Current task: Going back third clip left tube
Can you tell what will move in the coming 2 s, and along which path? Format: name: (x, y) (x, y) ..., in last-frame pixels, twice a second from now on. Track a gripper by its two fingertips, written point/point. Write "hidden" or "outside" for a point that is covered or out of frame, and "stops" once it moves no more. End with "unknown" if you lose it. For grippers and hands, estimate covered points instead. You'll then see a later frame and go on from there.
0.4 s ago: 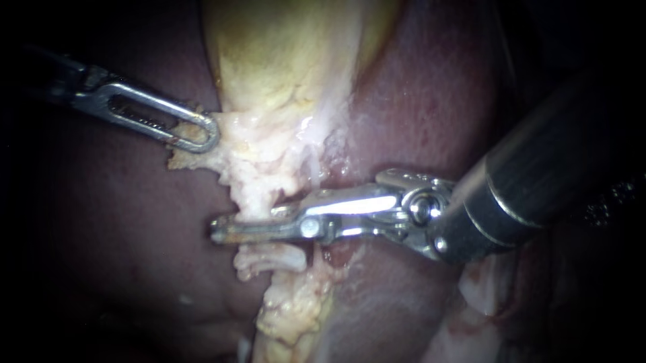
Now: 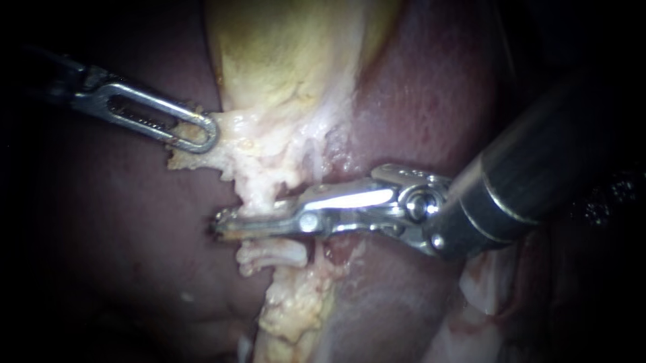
white surgical clip: (251, 216) (262, 201) stops
right gripper: (215, 217)/(214, 233) (234, 194)/(225, 233) (282, 180)/(268, 225) (326, 180)/(319, 235) (369, 179)/(371, 245)

